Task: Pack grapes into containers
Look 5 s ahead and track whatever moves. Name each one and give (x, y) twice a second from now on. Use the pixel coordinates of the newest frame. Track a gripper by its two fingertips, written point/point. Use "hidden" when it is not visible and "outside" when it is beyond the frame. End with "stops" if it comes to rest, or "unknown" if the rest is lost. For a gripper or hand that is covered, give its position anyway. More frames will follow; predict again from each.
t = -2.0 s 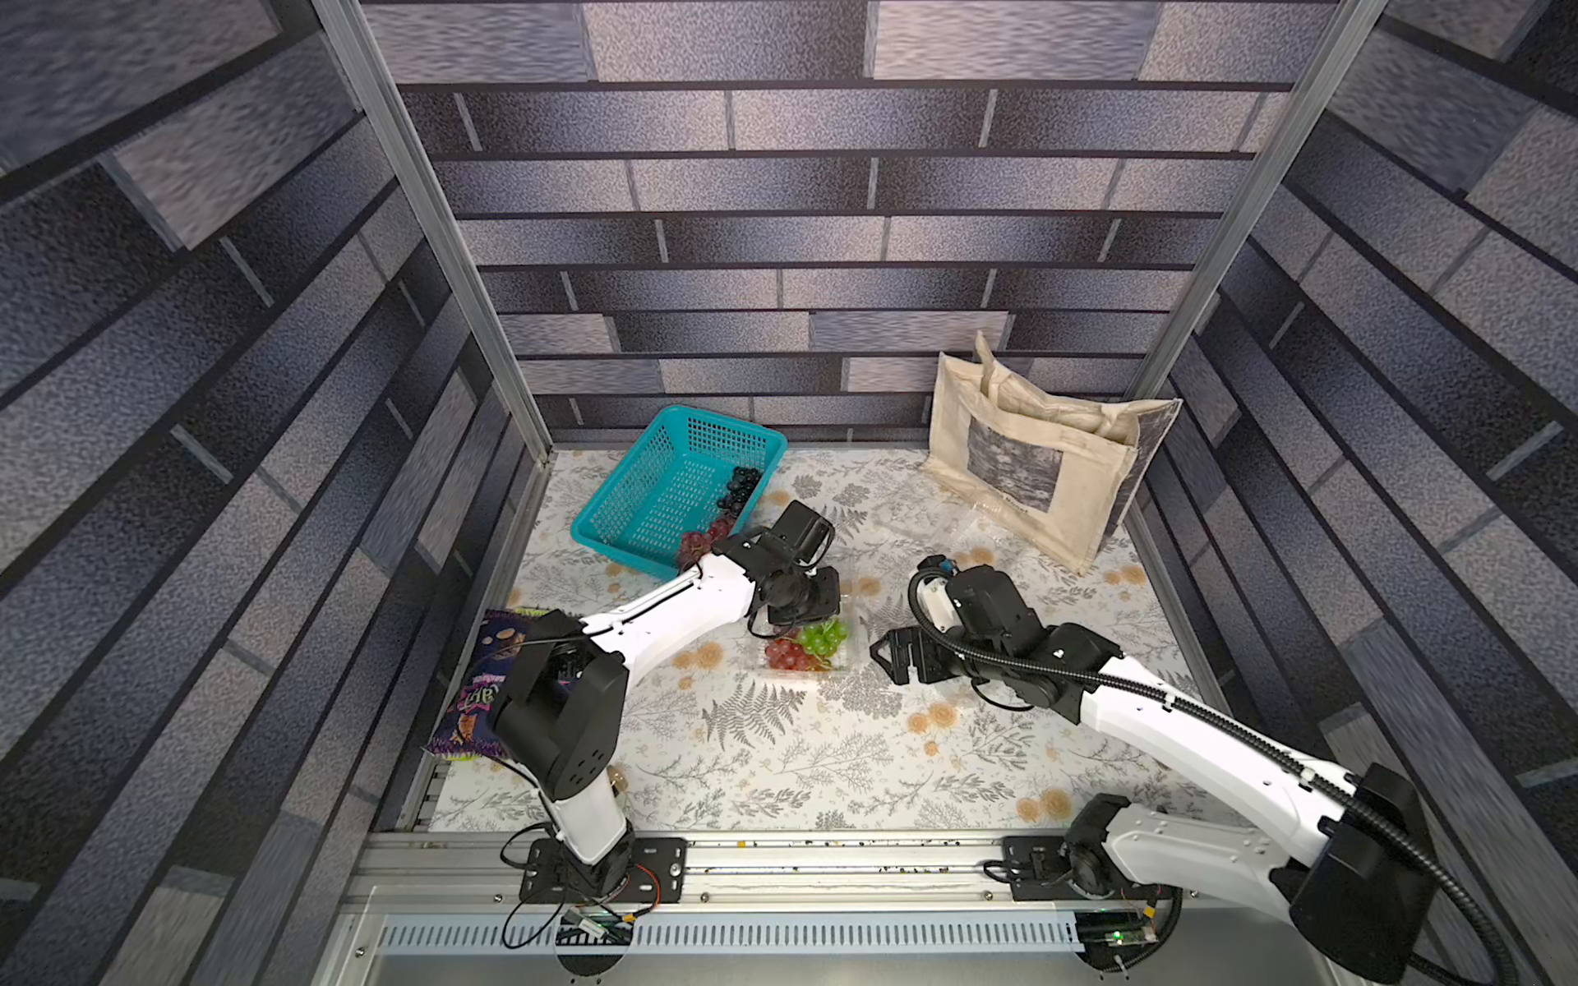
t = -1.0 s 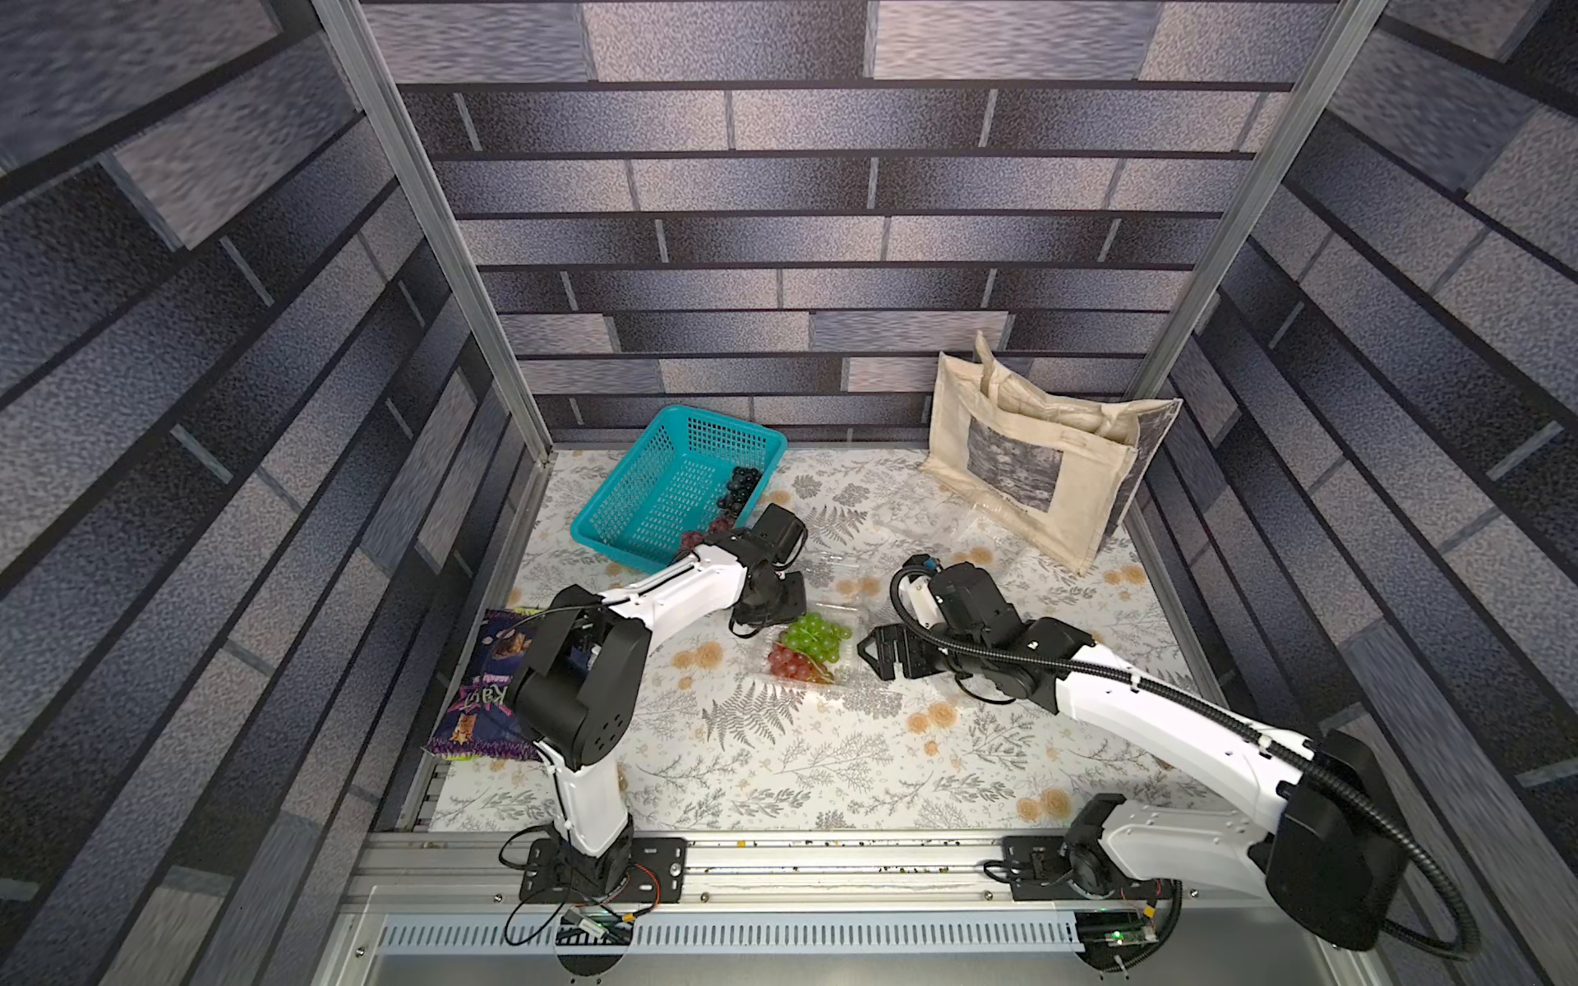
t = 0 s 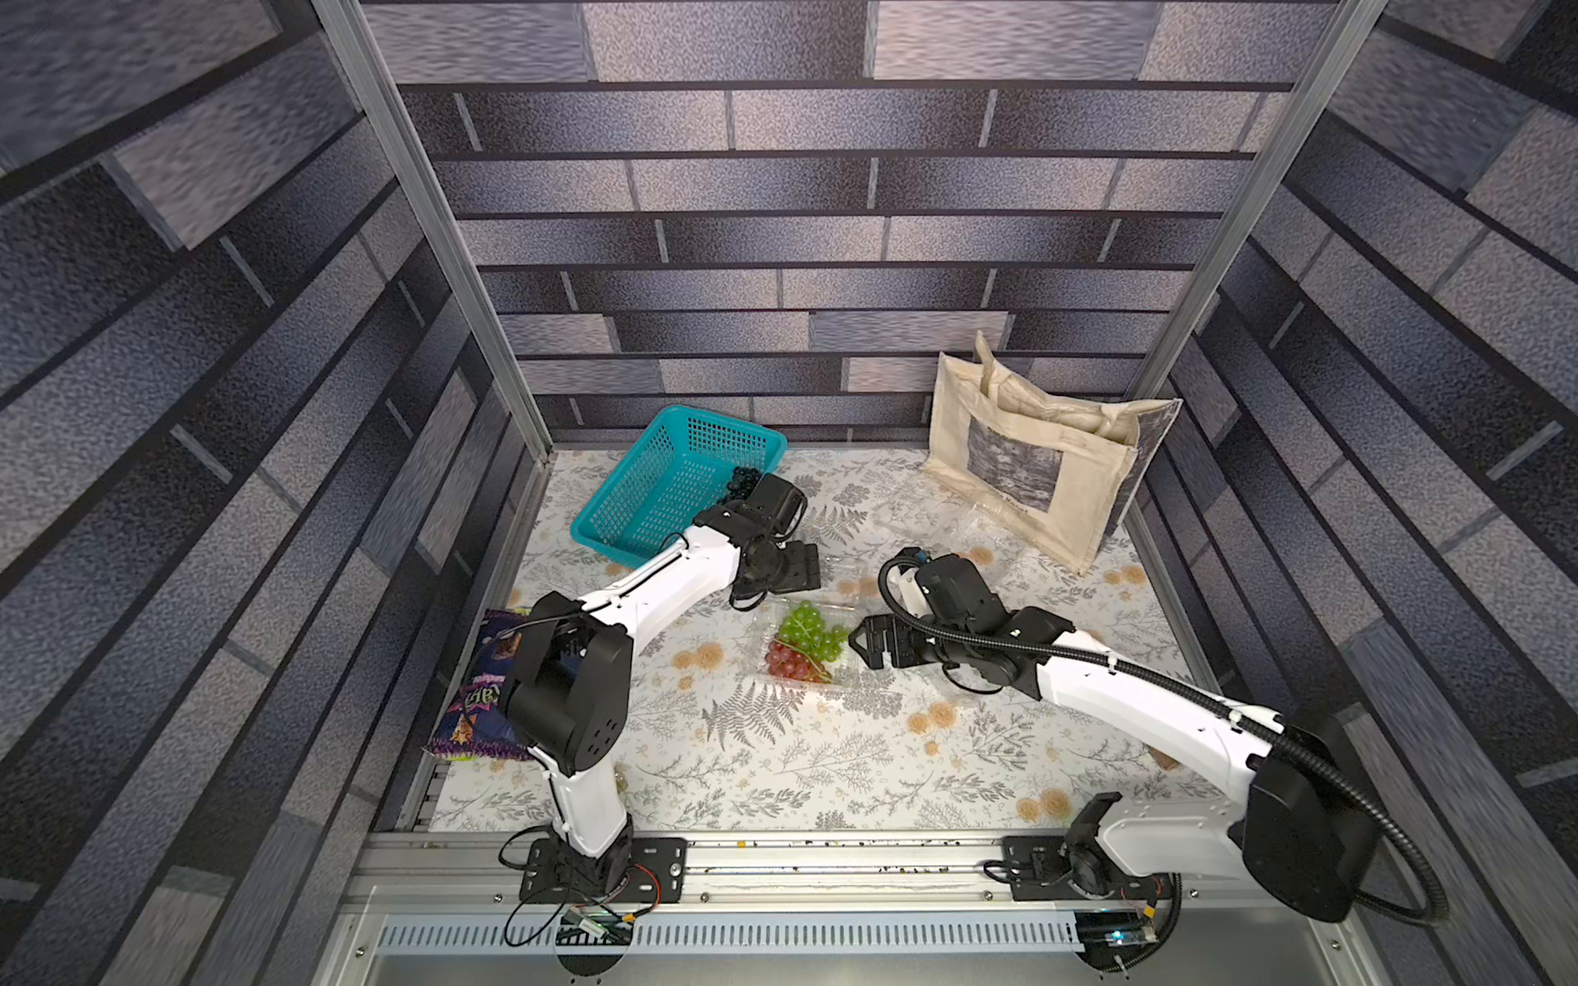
robot's left gripper: (762, 586)/(814, 578) (720, 576)/(776, 561) (672, 567)/(726, 546) (731, 593)/(784, 578) (736, 615)/(786, 595) (740, 605)/(789, 583) (733, 599)/(781, 575) (735, 589)/(781, 566) (747, 566)/(789, 545) (758, 564)/(799, 544) (762, 561)/(802, 542)
robot's right gripper: (849, 641)/(901, 634) (843, 636)/(895, 629) (836, 635)/(888, 629) (830, 652)/(880, 650) (840, 643)/(868, 645) (843, 635)/(848, 635) (834, 615)/(839, 615) (827, 611)/(846, 609) (821, 607)/(854, 603) (831, 590)/(884, 590) (848, 555)/(897, 566)

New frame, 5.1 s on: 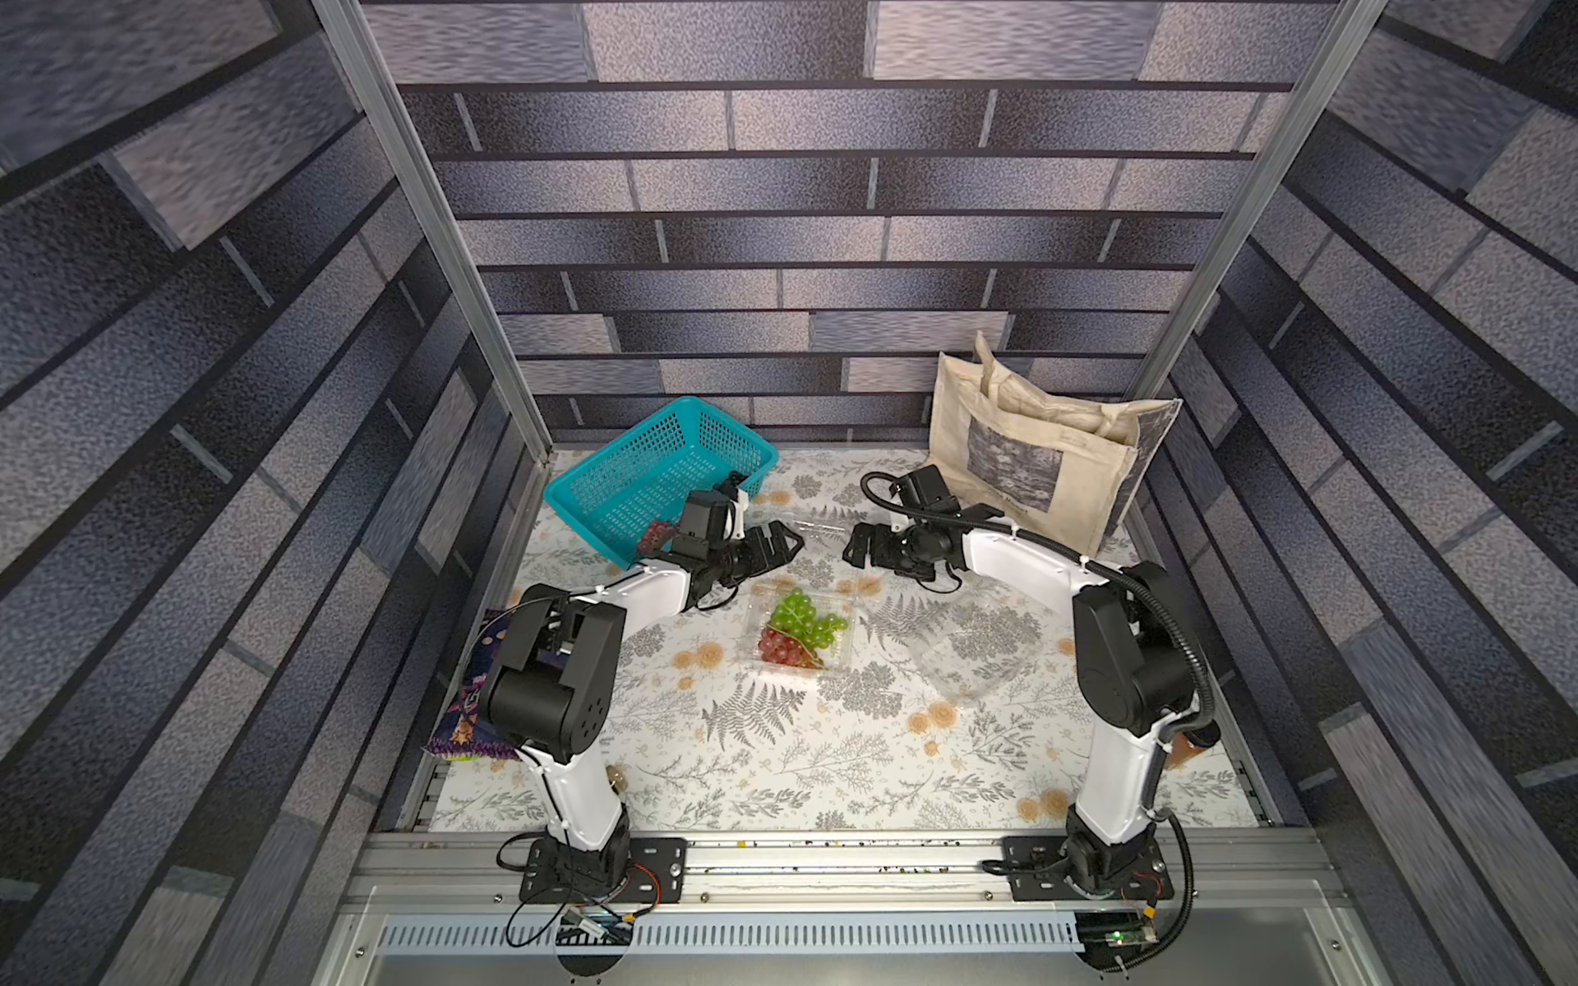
robot's left gripper: (762, 561)/(802, 542) (762, 560)/(802, 541) (762, 557)/(802, 539) (760, 556)/(800, 537) (748, 545)/(789, 526) (733, 514)/(776, 495) (750, 490)/(792, 472) (760, 568)/(799, 541) (764, 590)/(803, 563) (754, 604)/(794, 578) (720, 633)/(761, 603)
robot's right gripper: (846, 554)/(895, 565) (834, 542)/(878, 555) (825, 533)/(862, 548) (821, 527)/(854, 539) (824, 529)/(855, 540) (823, 532)/(853, 538) (803, 563)/(833, 559) (808, 597)/(841, 592) (818, 636)/(858, 636) (813, 654)/(848, 655) (796, 634)/(828, 635)

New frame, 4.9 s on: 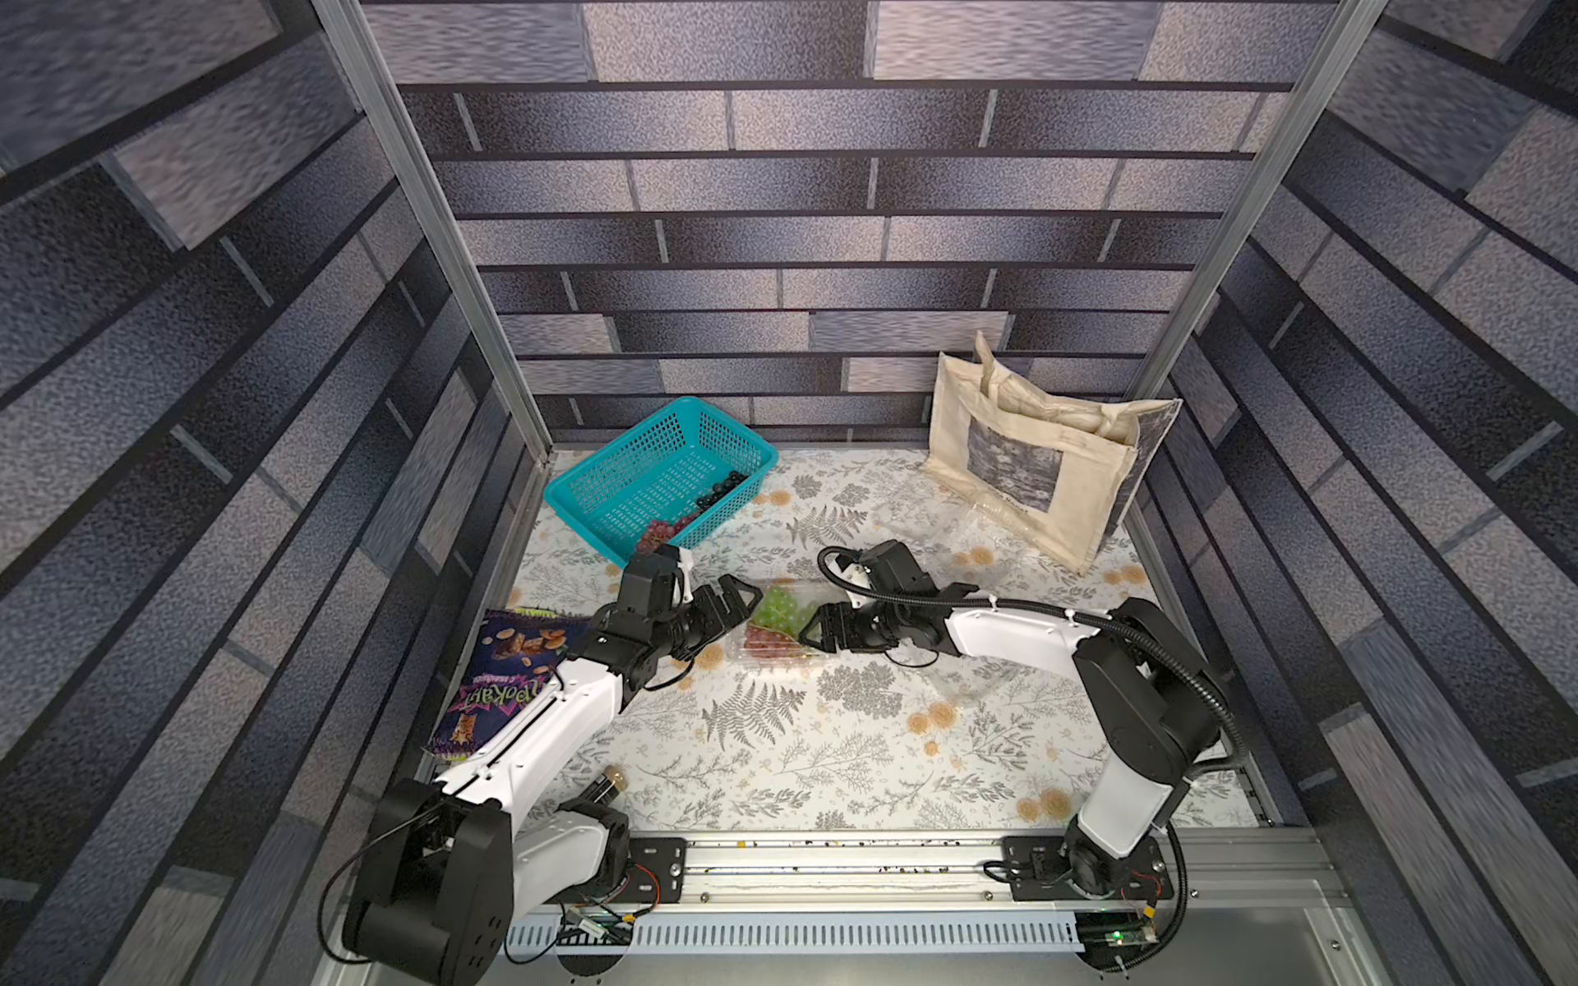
robot's left gripper: (721, 625)/(762, 596) (724, 631)/(763, 601) (724, 608)/(763, 576) (753, 569)/(791, 538) (761, 572)/(800, 542) (759, 582)/(798, 553) stops
robot's right gripper: (799, 639)/(832, 641) (775, 594)/(807, 596) (785, 577)/(818, 582) (795, 588)/(829, 593) (818, 590)/(849, 598) (831, 585)/(851, 597) (829, 582)/(843, 591) (825, 572)/(834, 580) (823, 573)/(829, 579) stops

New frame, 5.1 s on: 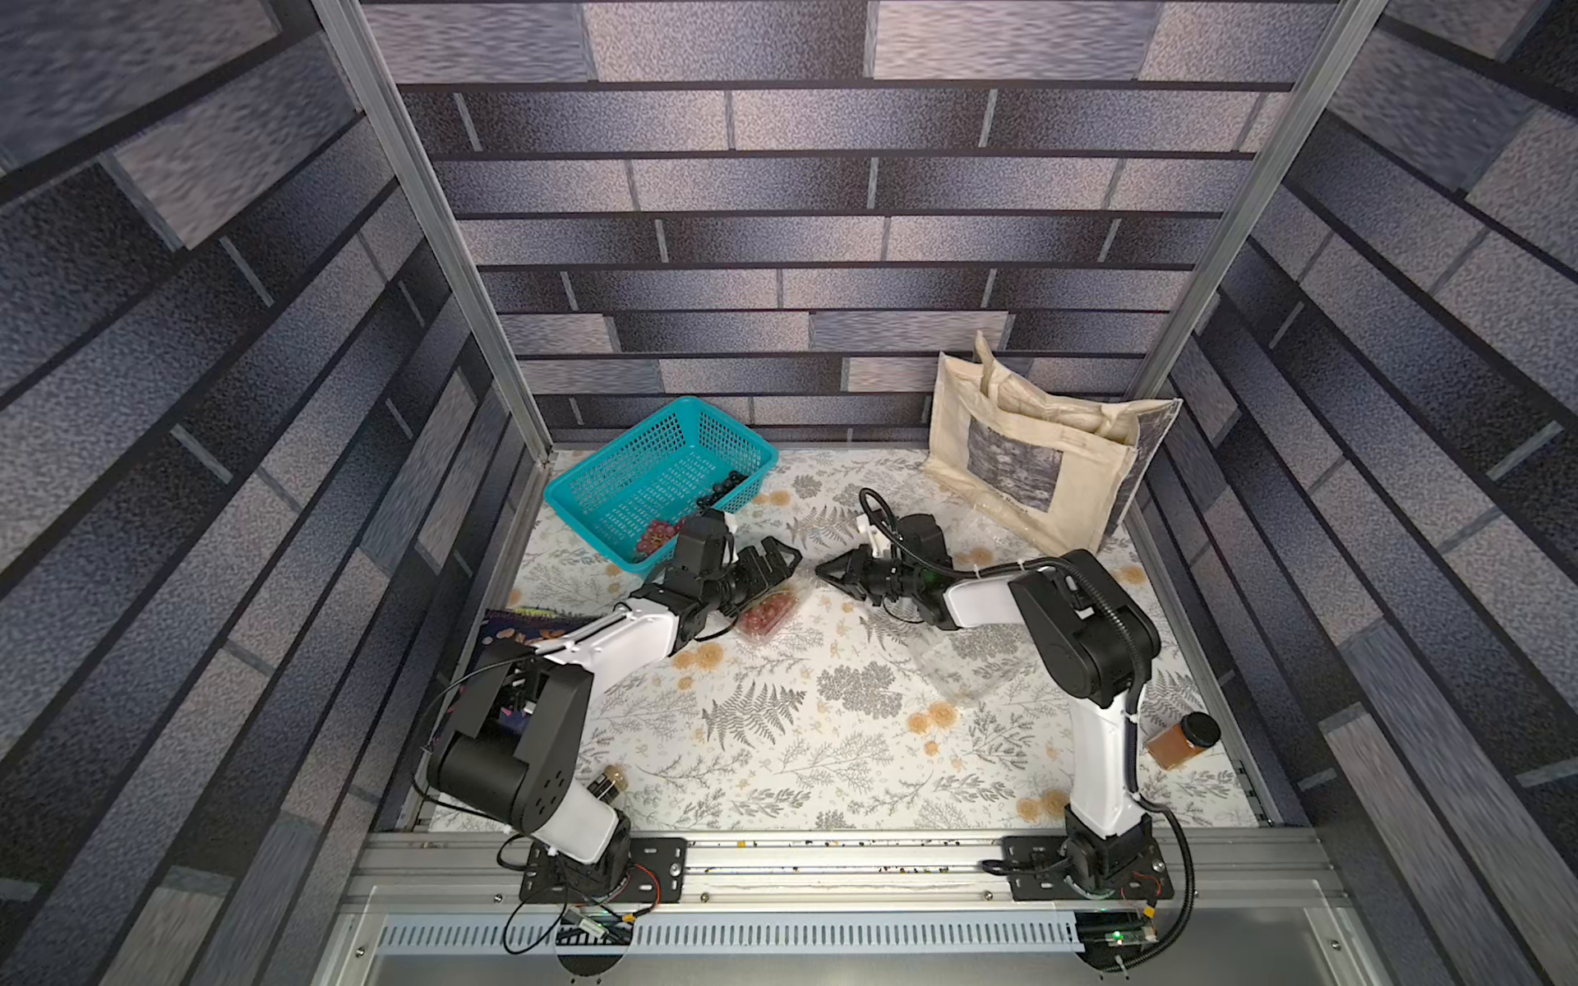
clear clamshell with green and red grapes: (767, 604) (762, 603) (758, 602) (771, 590) (788, 576) (802, 564) stops
robot's left gripper: (761, 585)/(800, 557) (760, 585)/(800, 558) (714, 567)/(761, 542) (691, 637)/(734, 602) (726, 601)/(768, 569) (755, 547)/(796, 518) (734, 602)/(770, 569) (749, 593)/(770, 569) (753, 598)/(763, 584) stops
robot's right gripper: (815, 572)/(818, 575) (813, 573)/(816, 576) (814, 569)/(831, 582) (806, 545)/(841, 556) (812, 557)/(851, 564) (835, 557)/(877, 564) (835, 540)/(878, 548) (824, 548)/(864, 562) stops

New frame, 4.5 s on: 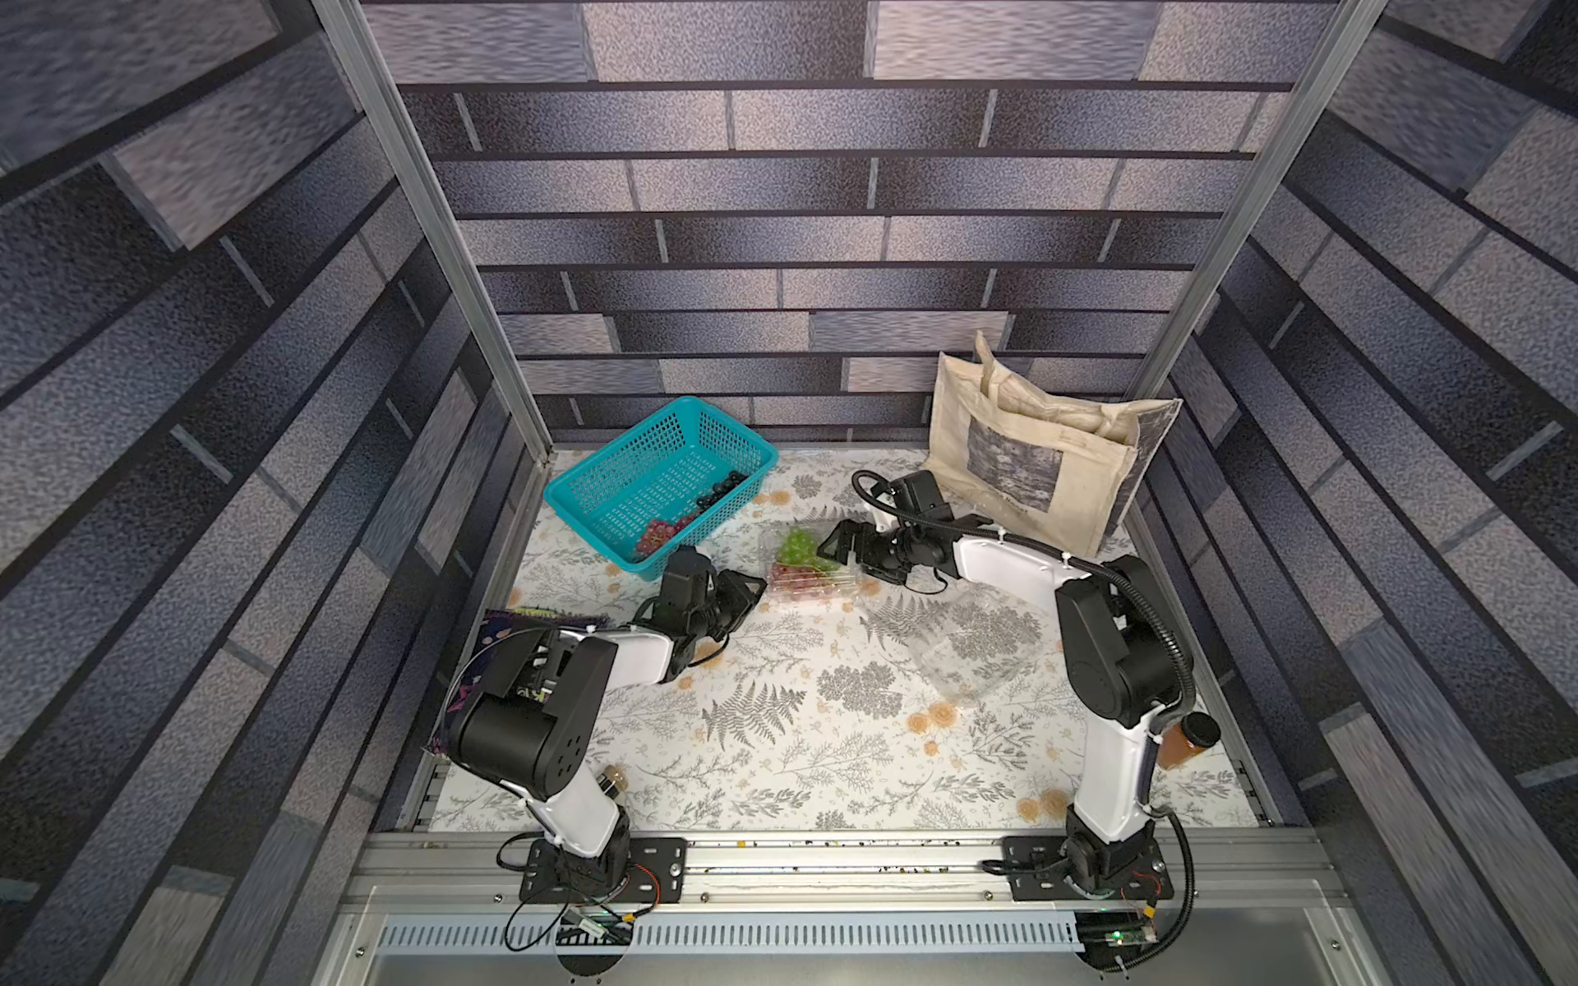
clear clamshell with green and red grapes: (804, 562) (804, 561) (804, 560) (806, 557) (806, 557) (802, 554) (799, 553) (801, 554) (810, 551) (820, 546) (828, 542)
robot's left gripper: (756, 596)/(766, 584) (761, 592)/(769, 582) (765, 587)/(770, 581) (769, 584)/(772, 580) (771, 583)/(773, 580) (749, 589)/(771, 569) (741, 597)/(777, 565) (753, 577)/(789, 547) (779, 574)/(816, 547) (784, 574)/(822, 547) (773, 585)/(813, 560)
robot's right gripper: (817, 553)/(858, 568) (816, 555)/(857, 570) (816, 557)/(858, 572) (815, 560)/(857, 575) (816, 561)/(858, 576) (813, 563)/(856, 576) (817, 557)/(860, 570) (822, 563)/(866, 578) (843, 544)/(884, 564) (897, 543)/(949, 557) (976, 606)/(1037, 622)

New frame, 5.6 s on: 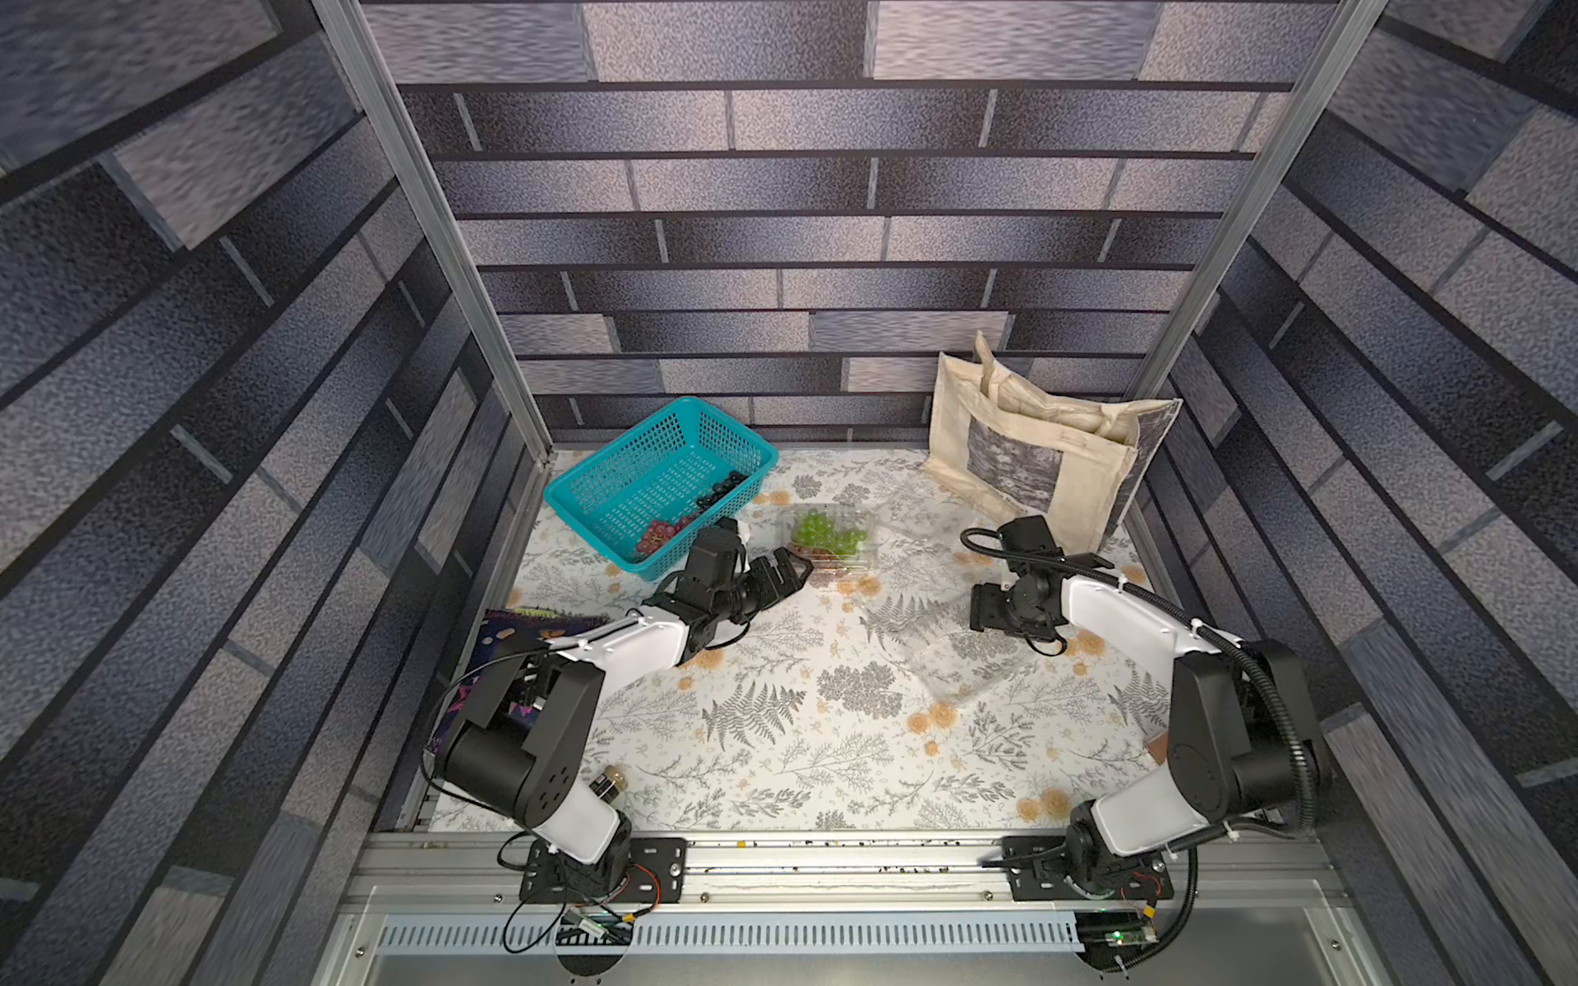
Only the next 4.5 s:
empty clear clamshell: (967, 641) (949, 646) (939, 643) (932, 629) (925, 609) (912, 584) (899, 562) (883, 560) (865, 572) (856, 587)
robot's left gripper: (771, 591)/(810, 566) (776, 595)/(816, 570) (778, 596)/(817, 572) (779, 597)/(819, 572) (776, 587)/(815, 560) (764, 554)/(801, 523) (779, 528)/(814, 498) (782, 538)/(818, 510) (731, 521)/(769, 490) (692, 511)/(732, 478)
robot's right gripper: (972, 620)/(1018, 628) (974, 635)/(1004, 642) (976, 636)/(988, 639) (979, 633)/(981, 634) (977, 624)/(980, 624) (960, 591)/(962, 591) (951, 565)/(953, 566) (931, 572)/(933, 572) (911, 571)/(912, 572) (900, 585)/(905, 585)

